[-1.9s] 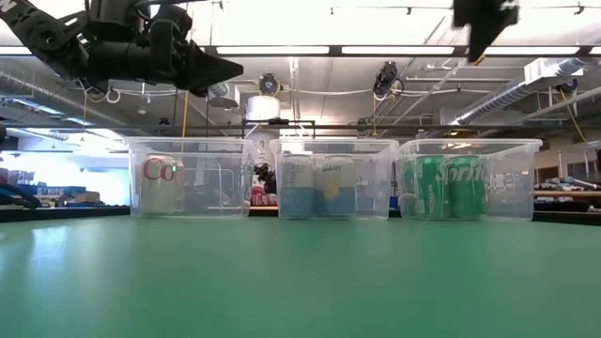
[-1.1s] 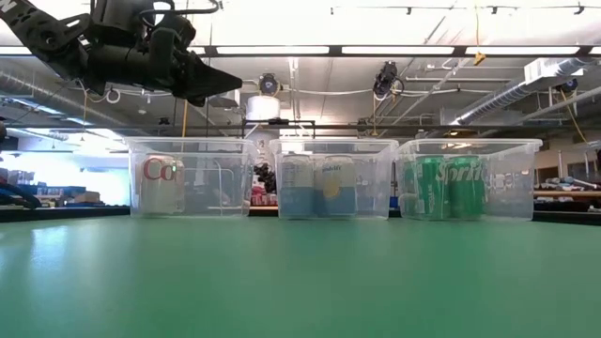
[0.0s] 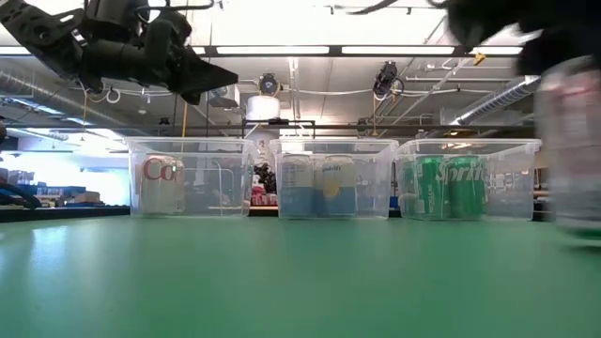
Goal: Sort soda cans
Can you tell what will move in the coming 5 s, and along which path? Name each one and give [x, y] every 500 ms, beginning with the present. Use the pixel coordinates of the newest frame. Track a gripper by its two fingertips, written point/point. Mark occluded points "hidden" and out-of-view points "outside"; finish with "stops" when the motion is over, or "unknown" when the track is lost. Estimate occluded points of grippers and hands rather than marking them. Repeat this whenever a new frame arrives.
silver Diet Coke can: [579, 148] [364, 130] [317, 157] [278, 179] [261, 181] stops
robot's left gripper: [239, 79]/[239, 79] [207, 60]/[207, 60] [183, 44]/[183, 44] [170, 36]/[170, 36] [169, 36]/[169, 36] [173, 35]/[173, 35] [200, 40]/[200, 40] [205, 26]/[205, 26] [234, 51]/[234, 51] [248, 82]/[248, 76] [250, 121]/[255, 105]
robot's right gripper: outside [371, 104]/[377, 118] [292, 130]/[298, 136] [282, 158]/[289, 163] [263, 154]/[274, 160] [279, 132]/[285, 138] [277, 122]/[277, 122] [282, 110]/[282, 110] [337, 94]/[337, 94] [352, 104]/[352, 104] [353, 109]/[353, 109]

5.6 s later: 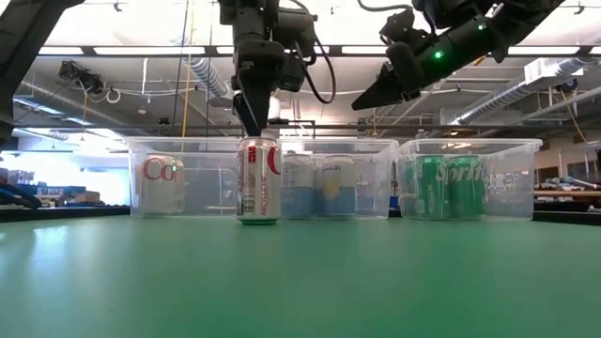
silver Diet Coke can: [258, 181] [255, 180] [254, 181] [251, 173] [245, 149] [230, 99] [212, 113] [209, 145] [206, 167] [206, 182] [205, 186]
robot's left gripper: [255, 145]/[260, 130] [257, 147]/[262, 135] [252, 148]/[256, 138] [247, 168]/[250, 158] [243, 137]/[241, 129] [224, 85]/[221, 79] [205, 99]/[208, 96] [206, 131]/[207, 130] [205, 151]/[207, 150] [202, 169]/[204, 169] [198, 173]/[199, 174]
robot's right gripper: [353, 108]/[353, 108] [352, 108]/[352, 108] [352, 108]/[352, 108] [348, 119]/[348, 119] [346, 122]/[346, 122] [345, 120]/[345, 120] [342, 114]/[342, 114] stops

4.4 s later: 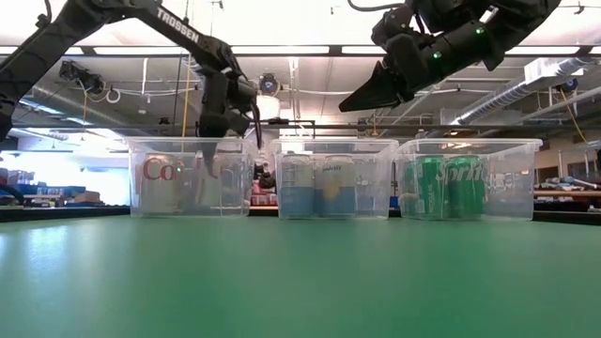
robot's left gripper: [204, 165]/[206, 164] [198, 173]/[200, 173] [190, 168]/[191, 174] [191, 166]/[191, 172] [195, 163]/[193, 170] [196, 159]/[193, 167] [199, 150]/[198, 159] [220, 146]/[222, 147] [209, 167]/[209, 167] [203, 178]/[203, 178] [211, 171]/[211, 171]

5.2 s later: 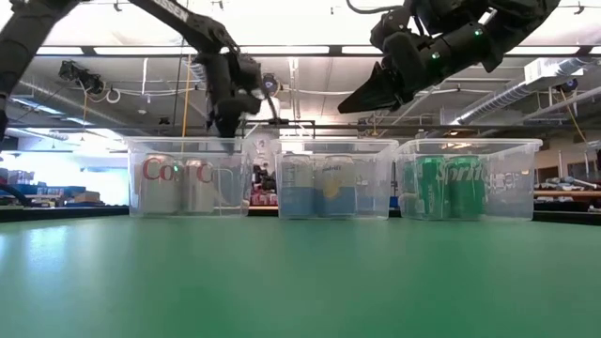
robot's left gripper: [229, 157]/[229, 157] [253, 121]/[253, 121] [249, 70]/[249, 70] stops
robot's right gripper: [339, 111]/[339, 111] [337, 106]/[337, 106] [386, 102]/[385, 107] [539, 45]/[528, 92] outside outside outside outside outside outside outside

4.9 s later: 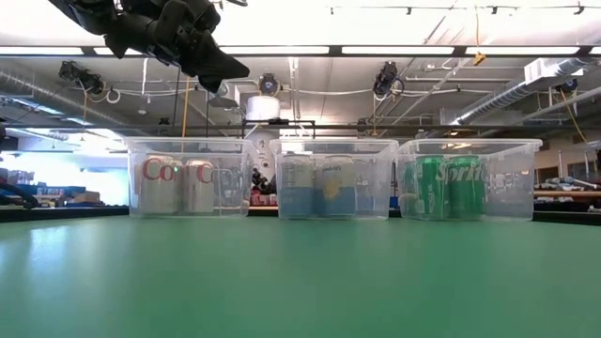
silver Diet Coke can: hidden [559, 191] [339, 192] [69, 191] [24, 187] [49, 189] [73, 191] [125, 192] [235, 195] [355, 197] [419, 197]
robot's left gripper: [249, 73]/[249, 73] [249, 72]/[249, 71] [244, 67]/[244, 67] outside outside outside [258, 174]/[258, 174] [100, 33]/[100, 33] [45, 176]/[45, 176] [155, 232]/[155, 232] [139, 222]/[138, 222]
robot's right gripper: outside outside outside outside [329, 31]/[329, 31] [319, 39]/[319, 39] [318, 44]/[318, 45] [287, 28]/[288, 29] [279, 62]/[280, 63] [280, 109]/[318, 147] [332, 161]/[379, 185]

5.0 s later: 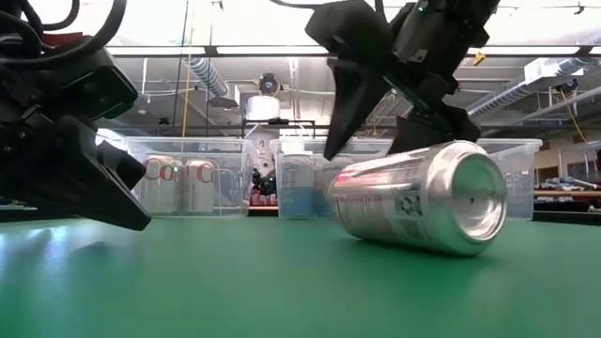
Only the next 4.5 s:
silver Diet Coke can: [419, 197] [392, 197] [368, 197] [345, 197] [325, 197] [317, 198] [313, 194] [296, 154] [261, 80] [228, 125]
robot's left gripper: [139, 222]/[138, 222] [131, 221]/[131, 221] [133, 213]/[133, 213] [149, 174]/[149, 174] [204, 216]/[204, 216] [232, 212]/[232, 212] [245, 198]/[245, 198] [221, 89]/[221, 89] outside [187, 30]/[187, 30]
robot's right gripper: [332, 161]/[379, 185] [316, 155]/[354, 180] [282, 83]/[325, 127] [288, 144]/[333, 176] [264, 158]/[309, 190] [246, 144]/[297, 191] [252, 198]/[290, 221] [233, 133]/[265, 164] [210, 39]/[238, 70] [191, 99]/[221, 118]

